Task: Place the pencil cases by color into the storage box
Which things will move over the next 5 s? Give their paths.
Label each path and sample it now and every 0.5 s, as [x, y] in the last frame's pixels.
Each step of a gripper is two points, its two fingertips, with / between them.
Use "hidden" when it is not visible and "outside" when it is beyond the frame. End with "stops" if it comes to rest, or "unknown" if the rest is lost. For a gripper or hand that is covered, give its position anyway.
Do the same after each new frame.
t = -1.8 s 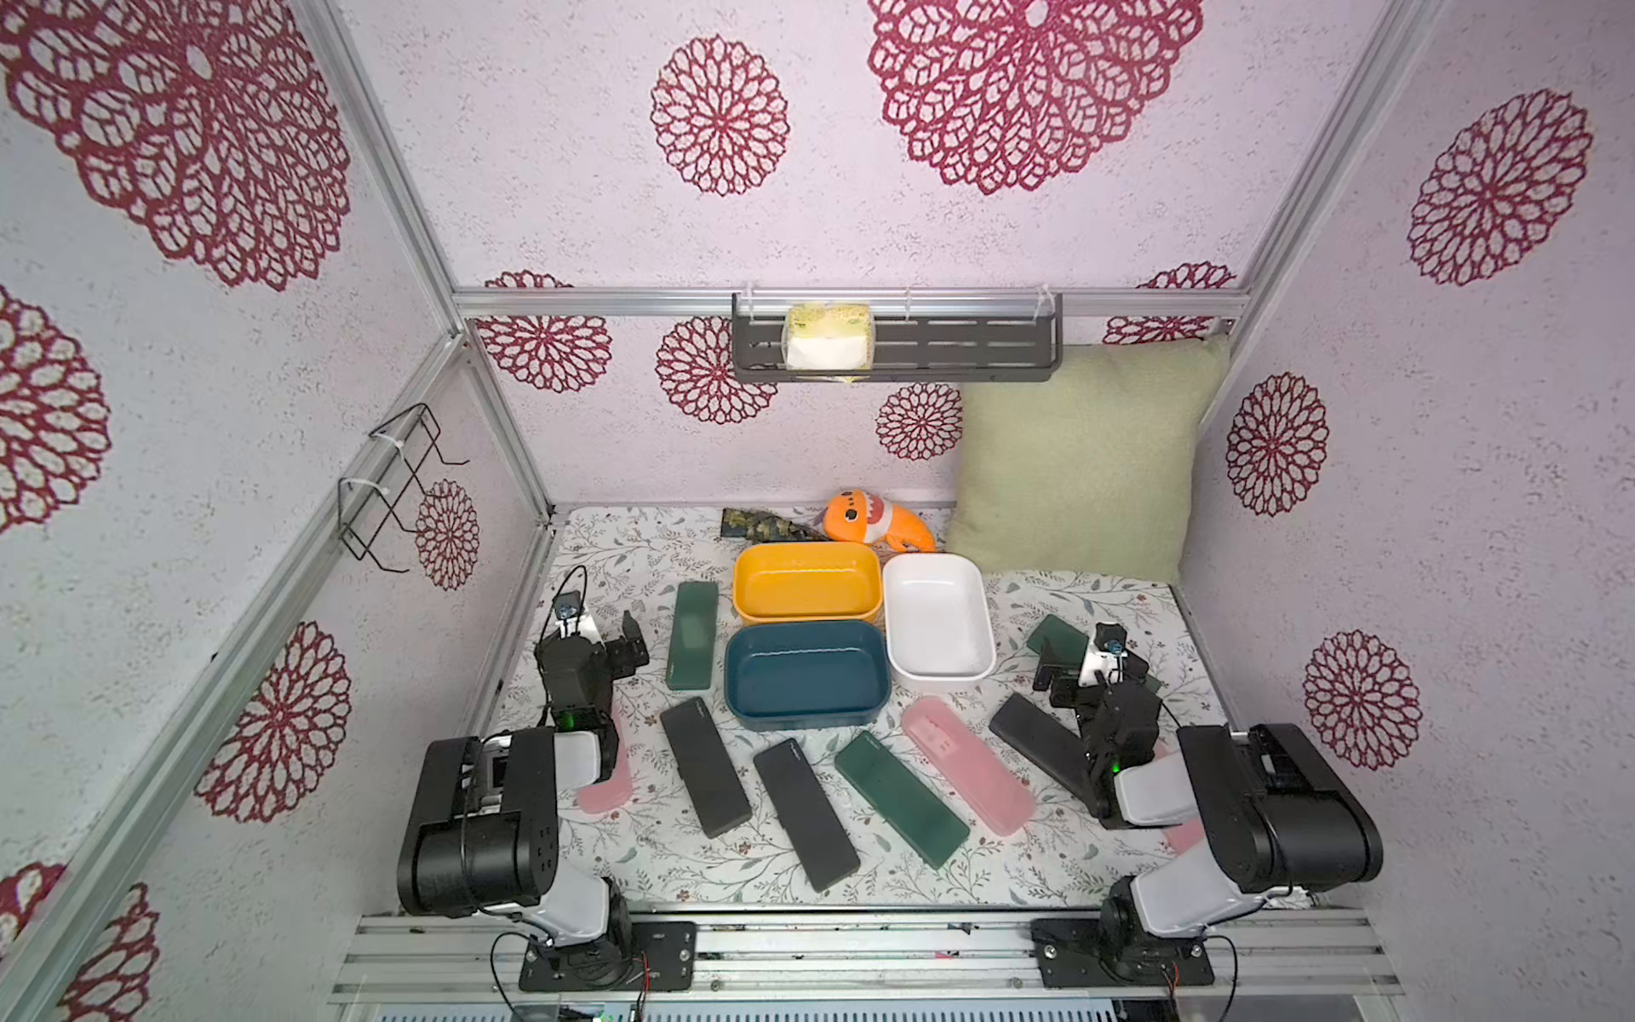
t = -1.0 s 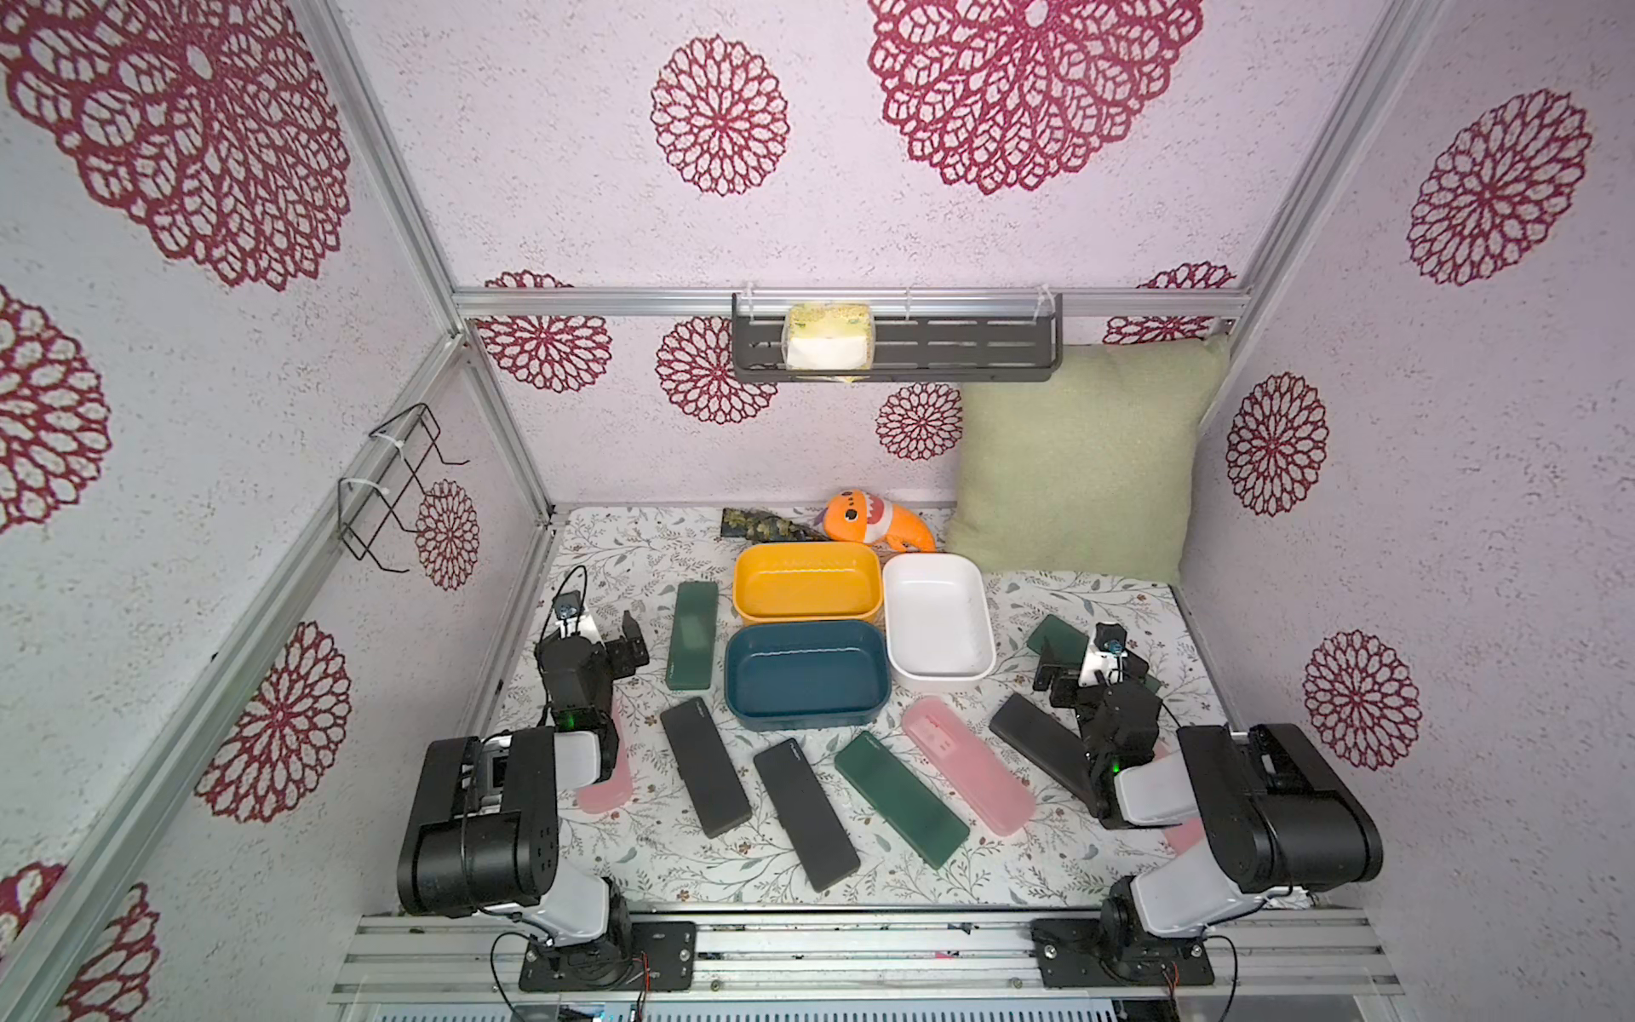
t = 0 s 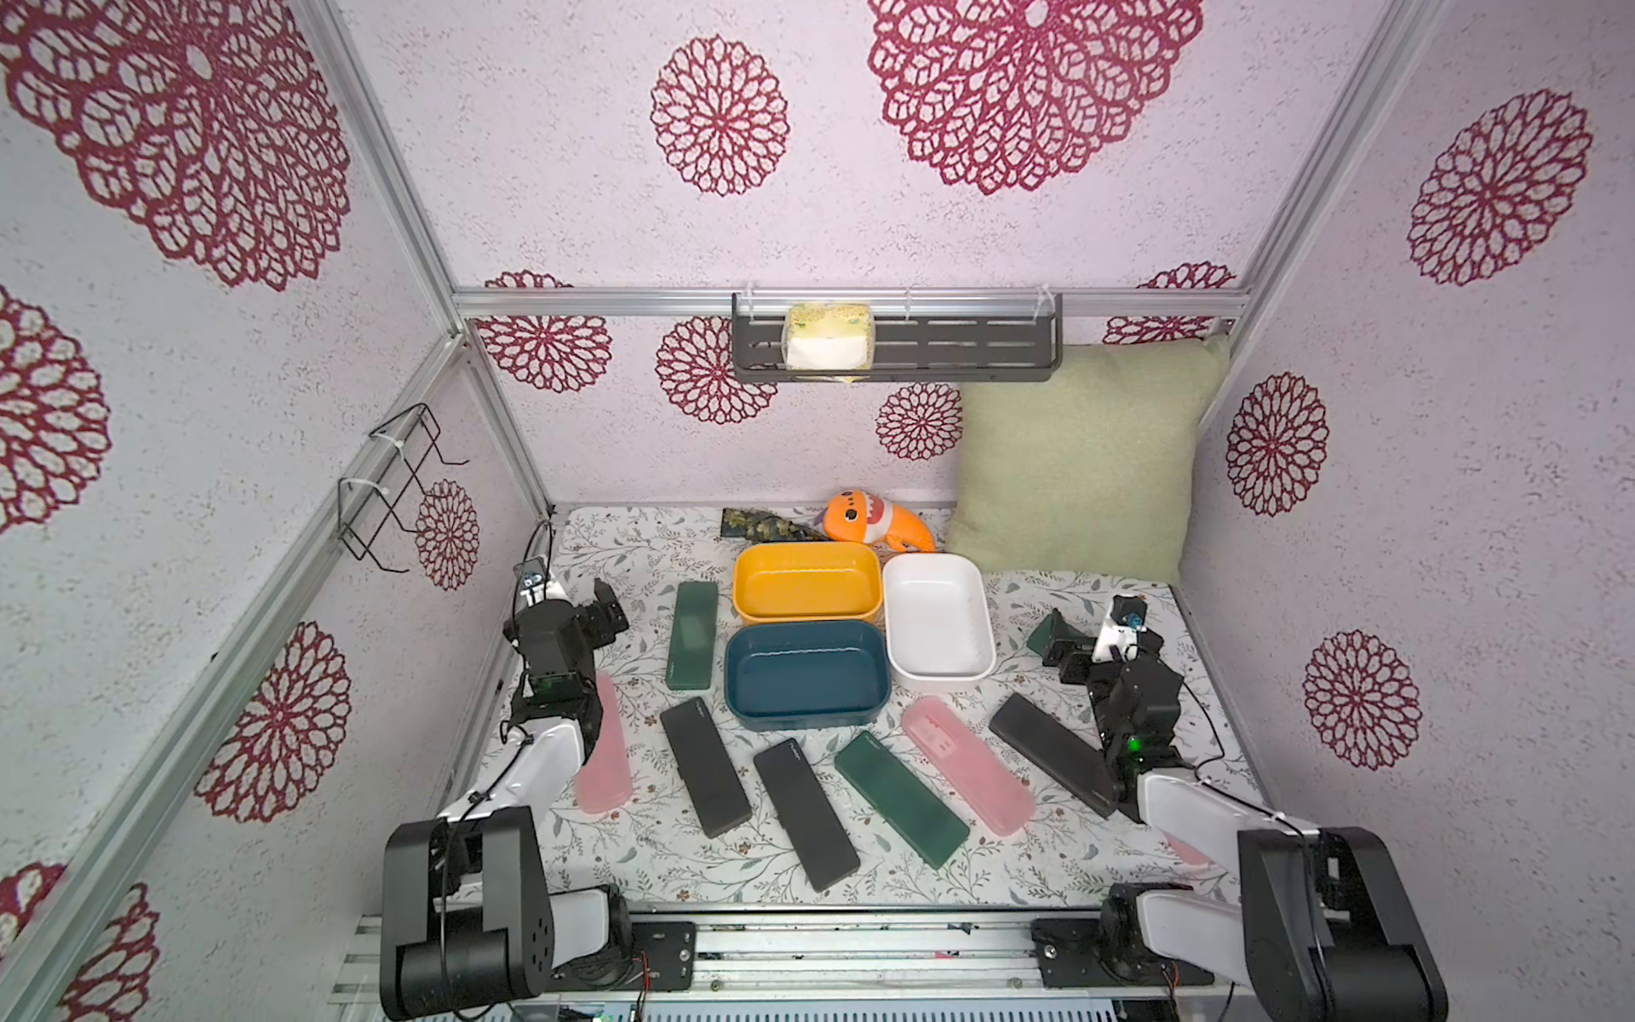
green pencil case: [1093, 662] [1093, 662] [1093, 662] [1093, 662] [1093, 662] [1093, 662] [1093, 663] [1091, 664] [1085, 662] [1085, 623] [1060, 591]
robot's left gripper: [533, 608]/[597, 584] [538, 568]/[605, 533] [545, 591]/[611, 549] [559, 603]/[625, 566] [558, 601]/[619, 562] [558, 594]/[618, 554] [557, 594]/[618, 554] [556, 594]/[617, 554] [556, 597]/[616, 557] [567, 597]/[626, 559] [573, 594]/[632, 558]
robot's right gripper: [1054, 612]/[1120, 616] [987, 579]/[1055, 565] [961, 626]/[1025, 595] [1028, 629]/[1092, 599] [1060, 654]/[1109, 615] [1068, 673]/[1114, 640] [1069, 679]/[1111, 646] [1071, 685]/[1111, 652] [1071, 679]/[1099, 654] [1065, 650]/[1098, 627] [1051, 588]/[1095, 575]

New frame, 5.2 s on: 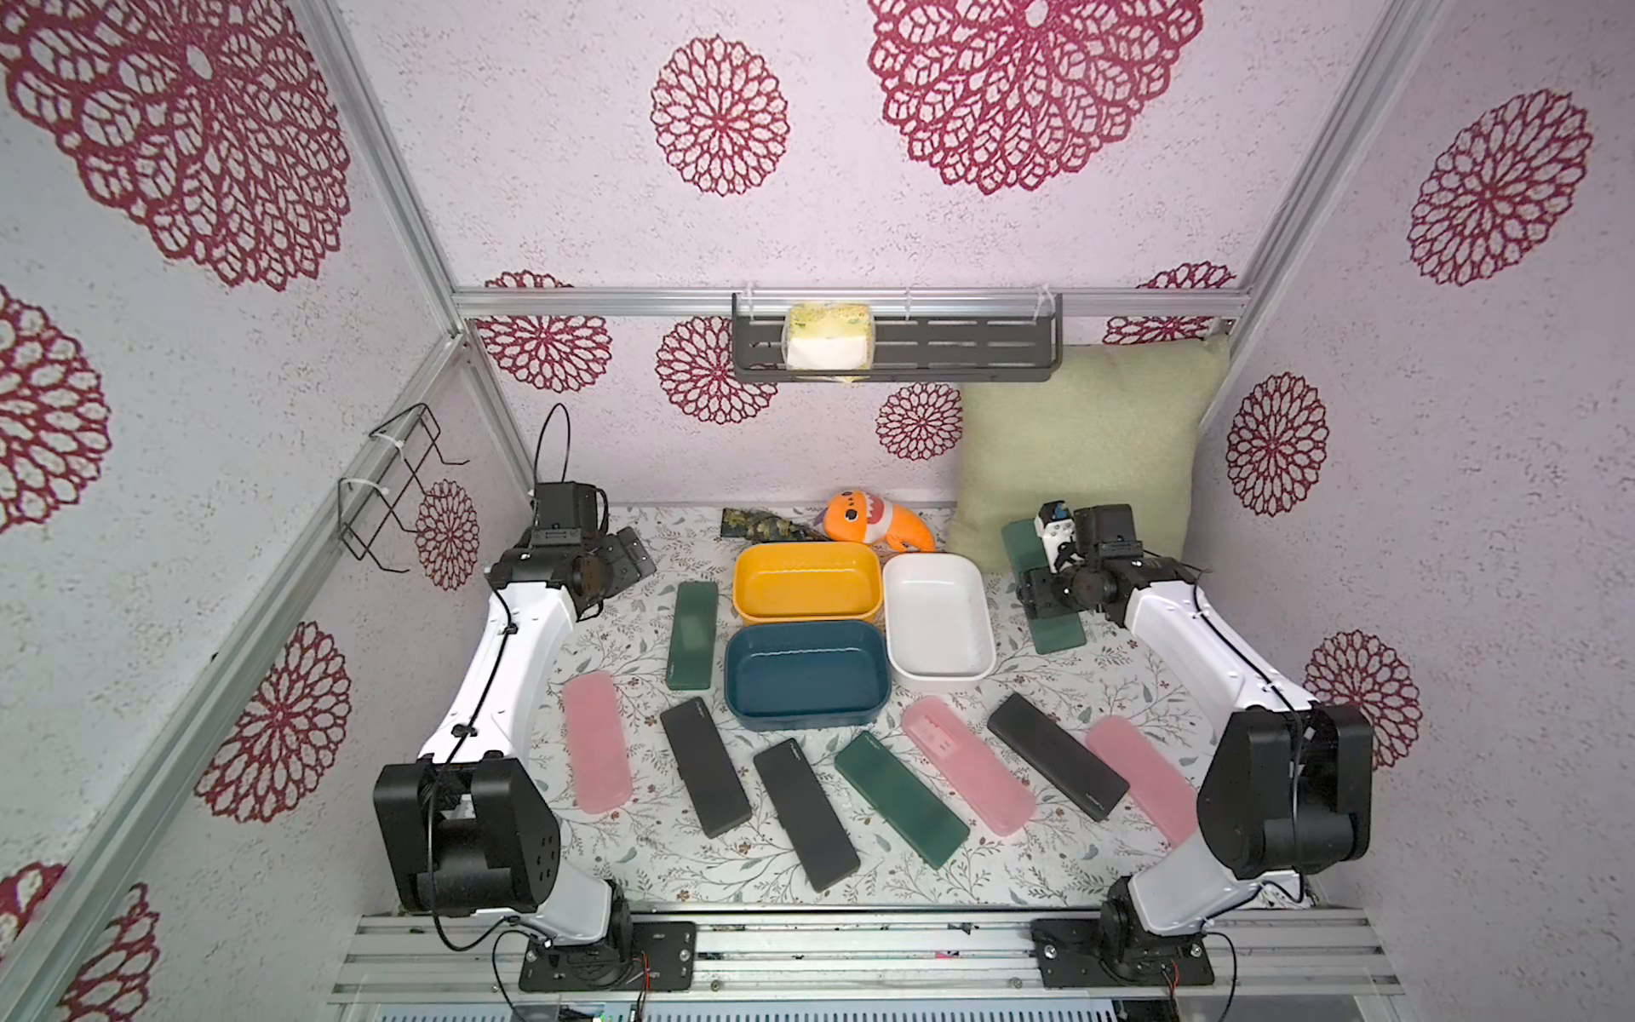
green pencil case: [1042, 585] [961, 583] [938, 598] [945, 621] stops
robot's left gripper: [578, 594]/[636, 559] [586, 591]/[643, 555] [591, 591]/[647, 555] [594, 590]/[650, 555] [596, 593]/[652, 558] [595, 595]/[651, 562] [594, 595]/[651, 562] [595, 599]/[652, 567] [617, 617]/[675, 592] [650, 630]/[708, 616] [663, 650]/[719, 640]
robot's right gripper: [1020, 593]/[1064, 584] [940, 588]/[983, 585] [918, 599]/[960, 597] [926, 617]/[968, 614] [928, 626]/[969, 623] [926, 627]/[967, 624] [920, 624]/[970, 621] [916, 620]/[973, 617] [905, 574]/[964, 571] [912, 588]/[972, 584] [913, 598]/[973, 593]

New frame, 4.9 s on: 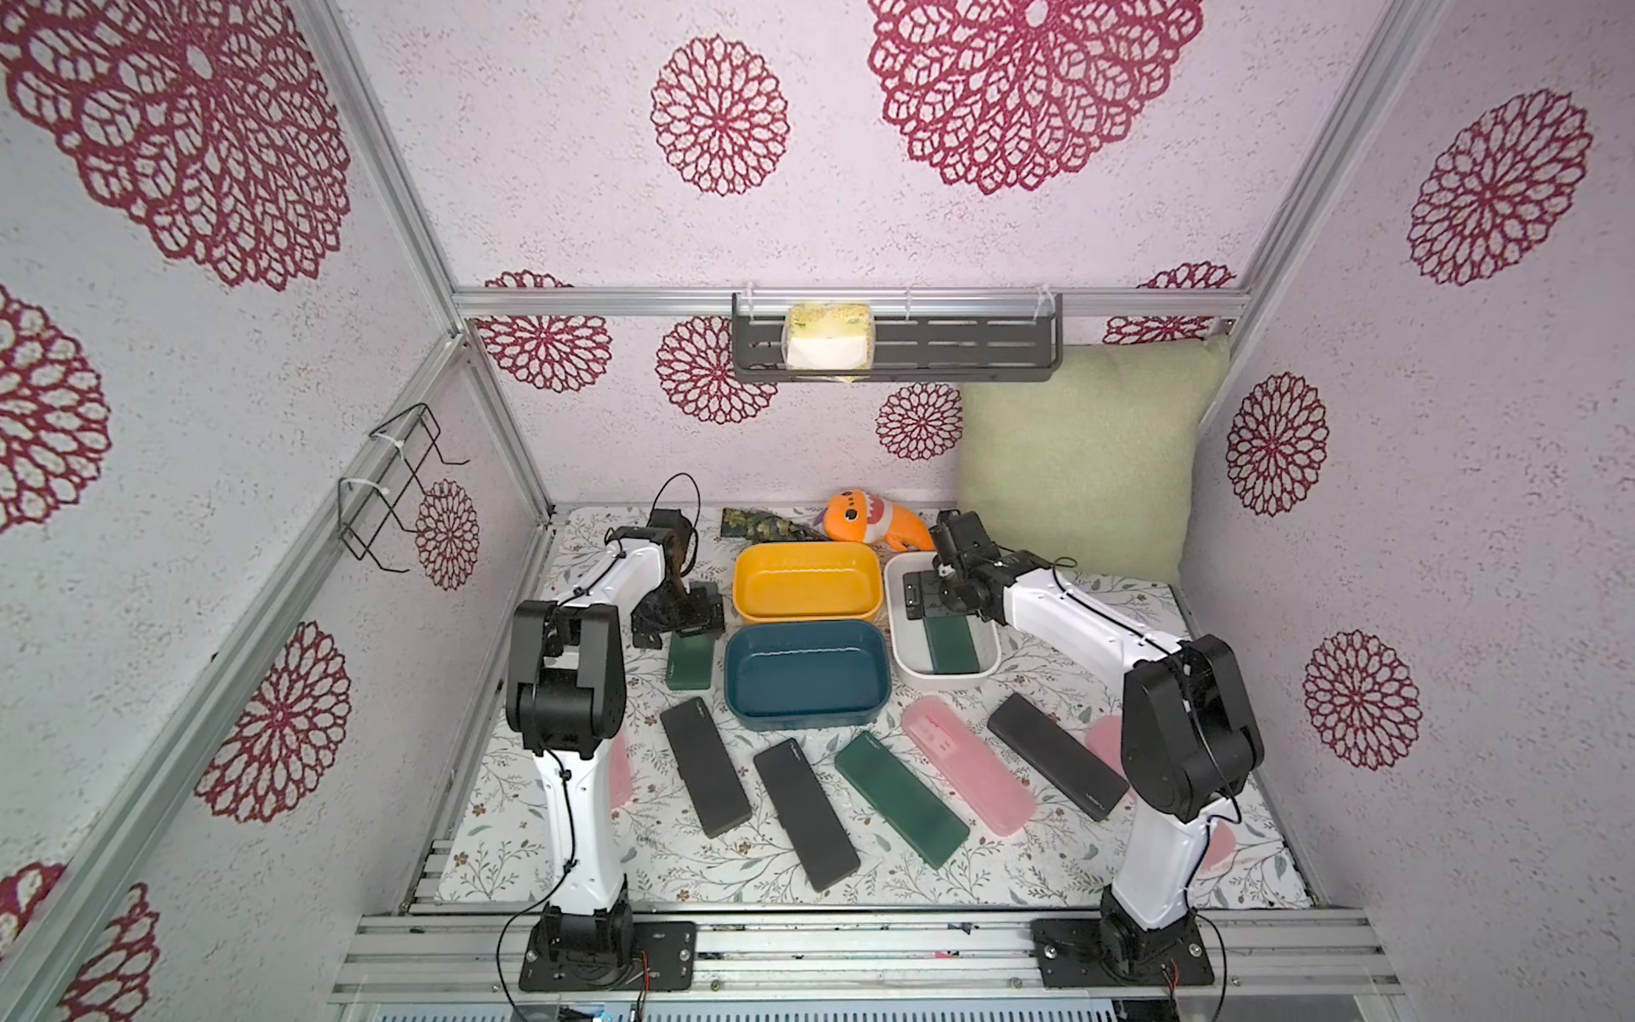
green pencil case: [692, 634] [691, 635] [683, 634] [679, 626] [691, 595] [767, 560] [858, 573] [907, 577] [925, 582] [926, 588] [923, 595]
robot's left gripper: [662, 647]/[719, 636] [663, 648]/[719, 637] [659, 653]/[709, 645] [659, 652]/[700, 645] [667, 607]/[711, 598] [740, 572]/[786, 564] [844, 601]/[888, 591] [897, 594]/[938, 584] [912, 607]/[951, 594] stops
robot's right gripper: [913, 596]/[972, 591] [914, 595]/[975, 590] [914, 593]/[974, 589] [913, 591]/[973, 587] [918, 588]/[978, 585] [962, 574]/[1022, 575] [996, 568]/[1057, 571] [999, 585]/[1059, 587] [1005, 586]/[1064, 589] stops

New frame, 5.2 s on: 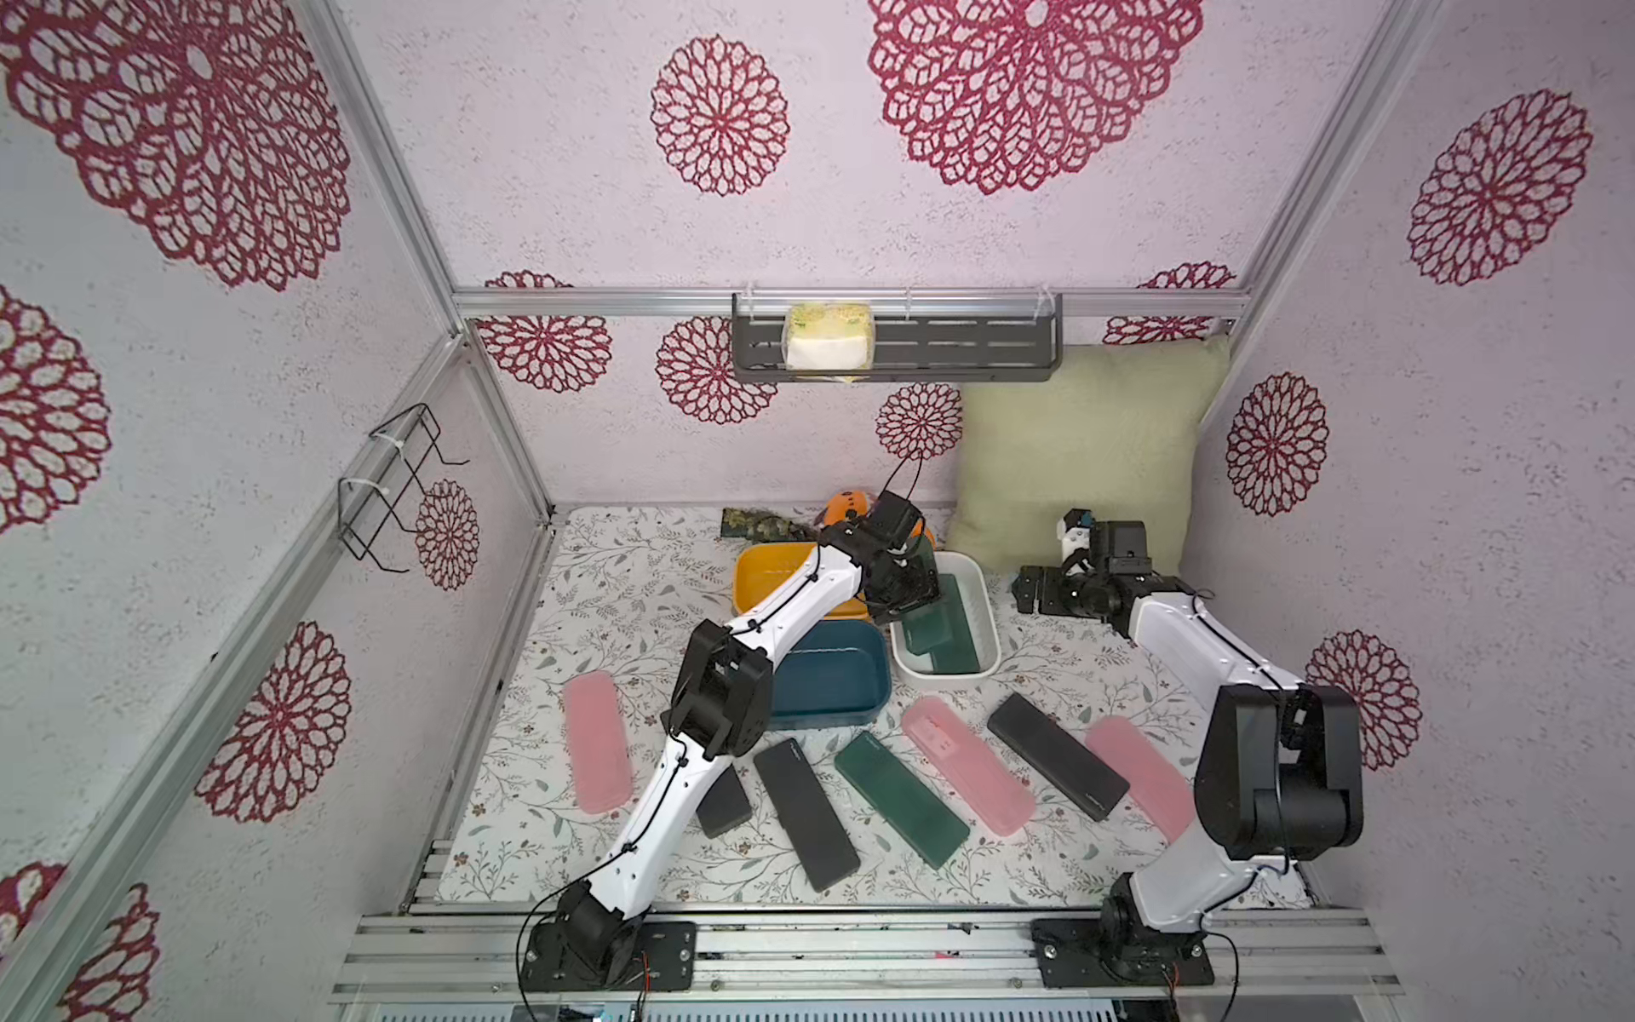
robot's left gripper: [908, 616]/[946, 600] [907, 633]/[946, 618] [906, 637]/[945, 622] [905, 640]/[943, 625] [900, 640]/[948, 620] [899, 638]/[952, 616] [899, 621]/[950, 599] [914, 614]/[962, 594] [902, 590]/[956, 575] [839, 554]/[902, 544] [738, 582]/[800, 563]
robot's right gripper: [1016, 588]/[1074, 592] [1014, 587]/[1072, 591] [1015, 587]/[1072, 591] [1015, 586]/[1073, 591] [1017, 585]/[1074, 590] [1017, 585]/[1074, 590] [1016, 585]/[1073, 590] [1016, 585]/[1073, 590] [1015, 585]/[1071, 589] [999, 589]/[1054, 589] [1012, 631]/[1067, 607]

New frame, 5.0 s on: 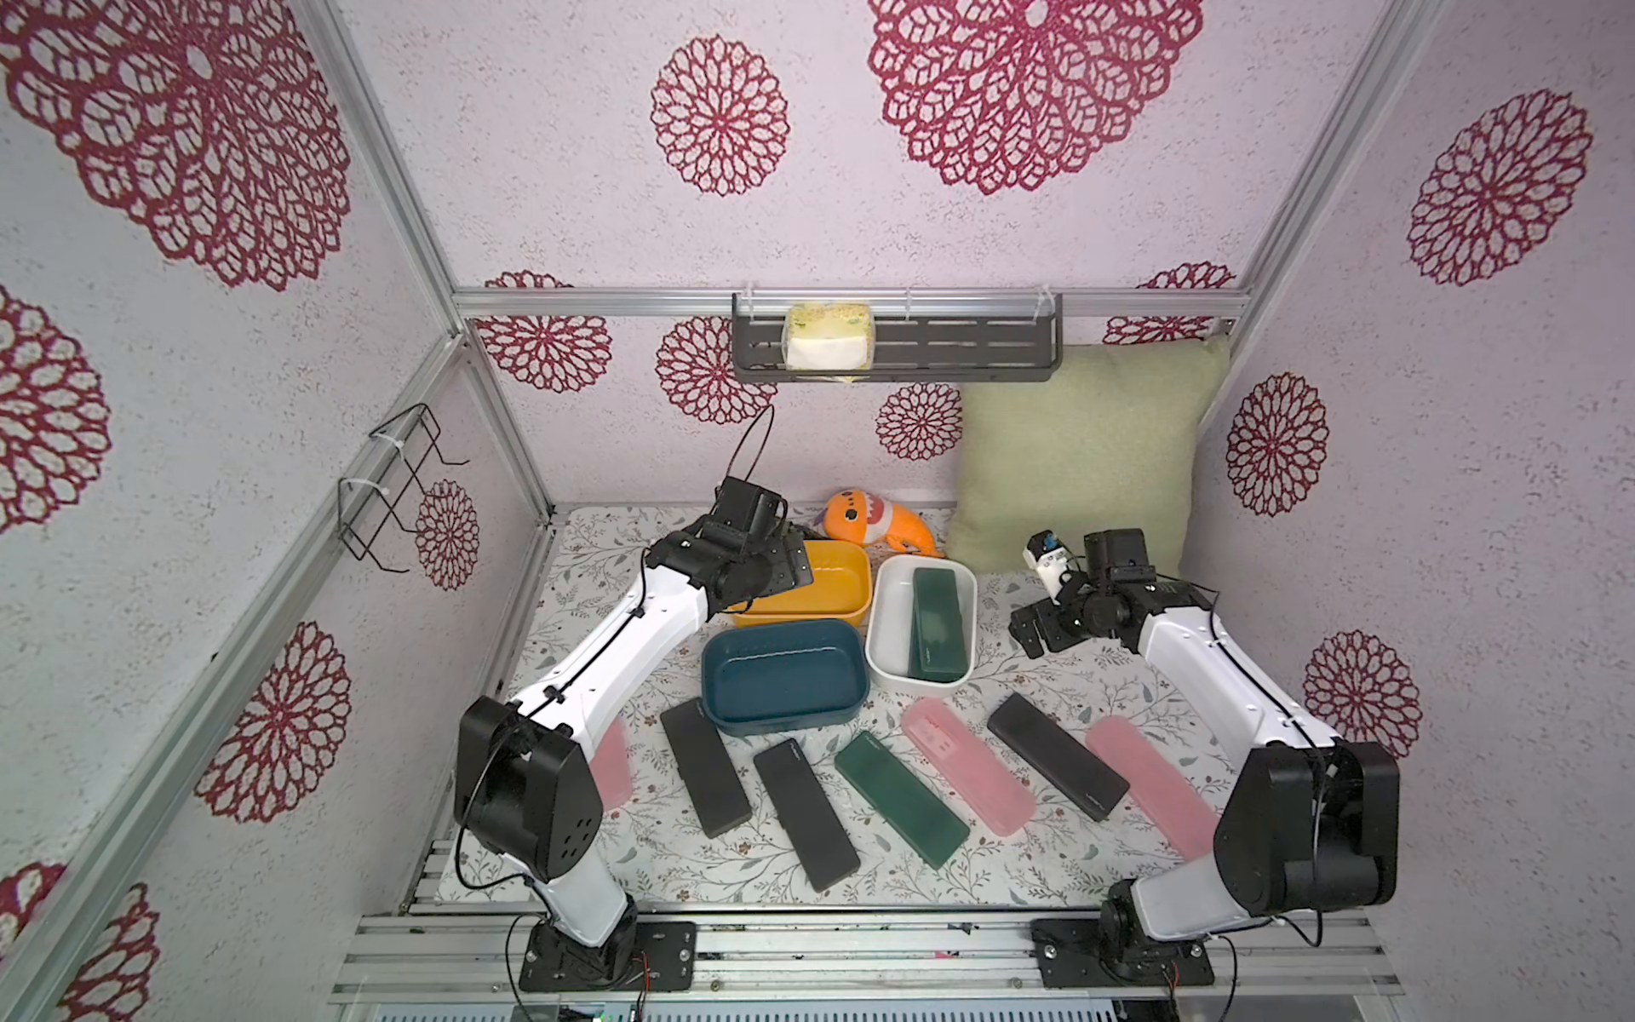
black pencil case: [1058, 756] [1058, 756] [1058, 756] [1058, 756] [1058, 756] [1053, 764] [1058, 761] [1042, 694] [1003, 616] [902, 549] [841, 559]
robot's left gripper: [738, 582]/[800, 563] [713, 578]/[771, 553] [711, 582]/[768, 557] [711, 585]/[768, 561] [710, 585]/[767, 561] [708, 586]/[765, 561] [708, 596]/[764, 571] [694, 606]/[751, 579] [667, 631]/[721, 597] [664, 652]/[688, 634] [672, 668]/[691, 653]
robot's right gripper: [1012, 631]/[1067, 607] [1021, 715]/[1064, 675] [1018, 761]/[1056, 717] [1020, 760]/[1058, 715] [1018, 769]/[1054, 728] [1020, 766]/[1048, 735] [1024, 765]/[1053, 733] [1033, 713]/[1065, 680] [972, 623]/[995, 583] [871, 549]/[885, 508] [800, 559]/[809, 516]

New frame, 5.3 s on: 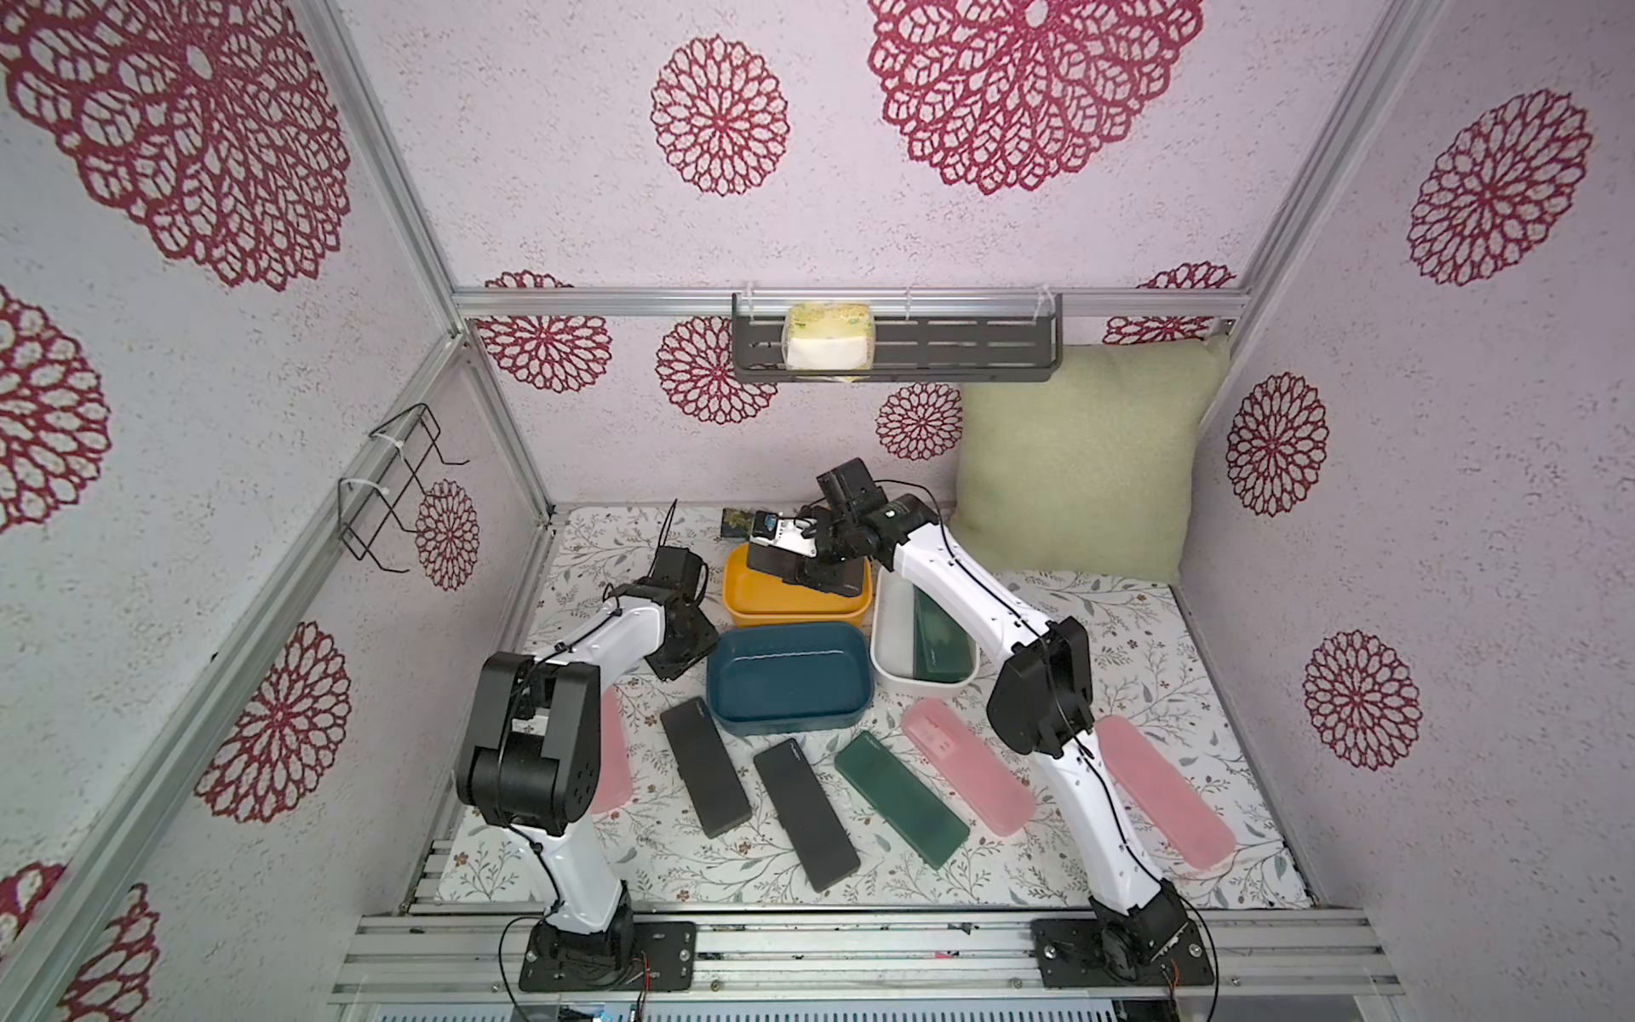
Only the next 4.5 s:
black pencil case: [805, 565] [805, 587] stops
robot's left gripper: [685, 664]/[704, 650] [697, 653]/[716, 638] [693, 648]/[713, 634] [681, 639]/[703, 623] [673, 640]/[704, 619] [661, 633]/[710, 600] [655, 622]/[707, 586] [647, 617]/[701, 580] [646, 621]/[700, 584] [635, 645]/[692, 607]
robot's right gripper: [788, 578]/[794, 535] [790, 618]/[792, 574] [785, 596]/[788, 551] [797, 611]/[801, 569] [797, 617]/[801, 577] [796, 607]/[802, 567] [794, 607]/[800, 568] [793, 609]/[800, 567] [791, 609]/[800, 563] [791, 598]/[803, 549]

